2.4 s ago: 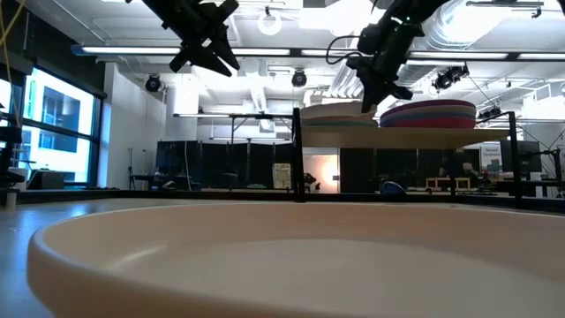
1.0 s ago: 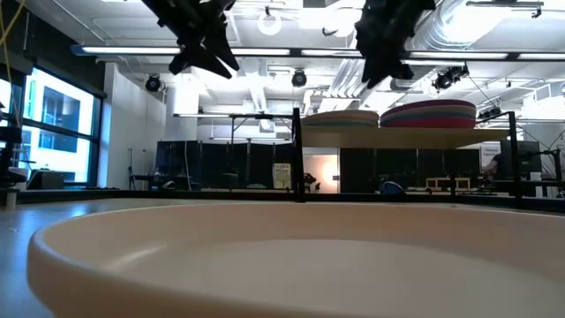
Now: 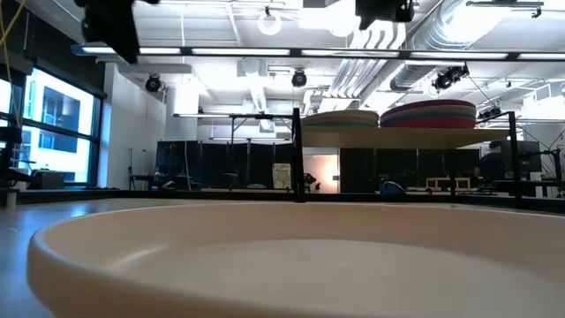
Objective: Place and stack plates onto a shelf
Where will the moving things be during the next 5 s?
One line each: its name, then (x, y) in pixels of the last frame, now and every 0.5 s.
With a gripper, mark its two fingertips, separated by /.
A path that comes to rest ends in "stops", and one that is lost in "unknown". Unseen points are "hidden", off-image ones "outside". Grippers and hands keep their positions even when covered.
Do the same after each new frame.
peach plate: (325, 268) (325, 268) (325, 268) (325, 268) (335, 267) (329, 274) (386, 263) (369, 174) (332, 82) (322, 57) (336, 73)
robot's left gripper: (138, 64)/(140, 56) (116, 39)/(115, 29) (111, 34)/(109, 23) (109, 34)/(107, 23) (108, 34)/(107, 23) (111, 34)/(109, 24) (111, 34)/(110, 24) (114, 35)/(113, 25) (123, 39)/(124, 30) (158, 56)/(162, 51) (201, 66)/(207, 62)
robot's right gripper: (359, 21)/(362, 29) (356, 11)/(360, 23) (360, 88)/(367, 102) (354, 164)/(361, 171) (362, 234)/(368, 232) (374, 237)/(375, 236) (407, 231)/(407, 231) (370, 139)/(370, 139) (357, 80)/(357, 80) (355, 64)/(355, 64) (374, 84)/(374, 84)

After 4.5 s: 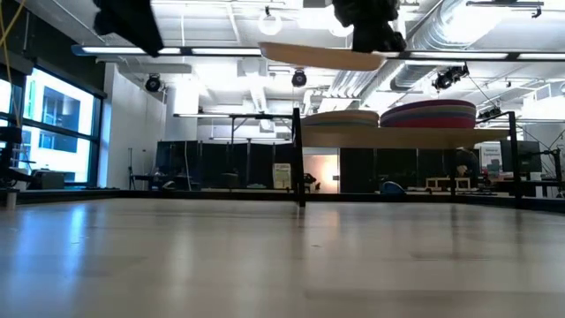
peach plate: (322, 57) (336, 73) (341, 77) (335, 69) (331, 95) (336, 104) (337, 107) (337, 107) (339, 109) stops
robot's left gripper: (158, 56)/(162, 51) (201, 66)/(207, 62) (208, 84)/(215, 81) stops
robot's right gripper: (355, 64)/(355, 64) (374, 84)/(374, 84) (369, 80)/(369, 80) (365, 77)/(365, 77) (362, 99)/(362, 99) (370, 108)/(370, 108) (369, 108)/(369, 108) (369, 108)/(369, 108) (373, 110)/(373, 110) (370, 109)/(371, 109) (368, 109)/(368, 109)

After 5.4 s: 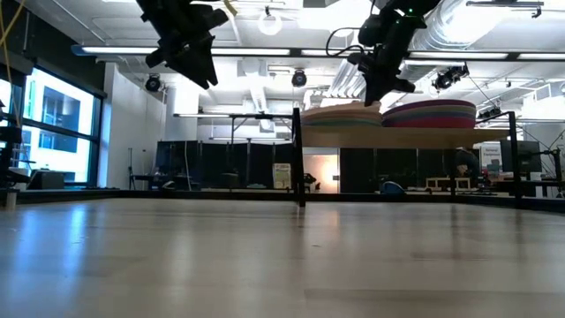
robot's left gripper: (209, 87)/(216, 84) (209, 87)/(216, 84) (209, 87)/(216, 84) (198, 59)/(204, 55) (164, 34)/(168, 29) (146, 56)/(149, 50) (150, 76)/(150, 72) (153, 77)/(153, 76) (154, 98)/(154, 98) stops
robot's right gripper: (368, 108)/(368, 108) (366, 107)/(369, 108) (365, 104)/(368, 106) (361, 66)/(364, 69) (370, 8)/(371, 13) (373, 37)/(372, 43) (395, 41)/(393, 47) (417, 44)/(412, 51) (415, 51)/(410, 59) (408, 78)/(405, 84) (413, 101)/(411, 107)

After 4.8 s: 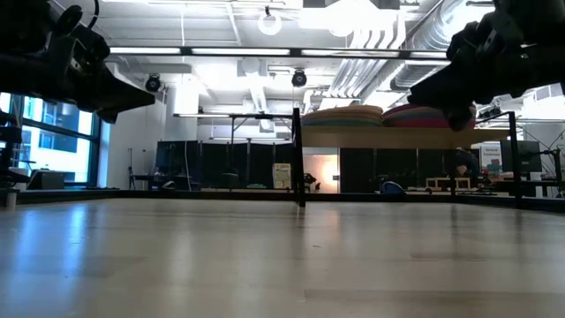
robot's left gripper: (155, 100)/(155, 100) (155, 100)/(155, 100) (155, 99)/(155, 99) (154, 95)/(154, 95) (152, 83)/(152, 83) stops
robot's right gripper: (410, 92)/(408, 98) (416, 111)/(416, 117) (419, 107)/(418, 114) (433, 62)/(431, 70) (446, 37)/(442, 45) (443, 78)/(440, 85) stops

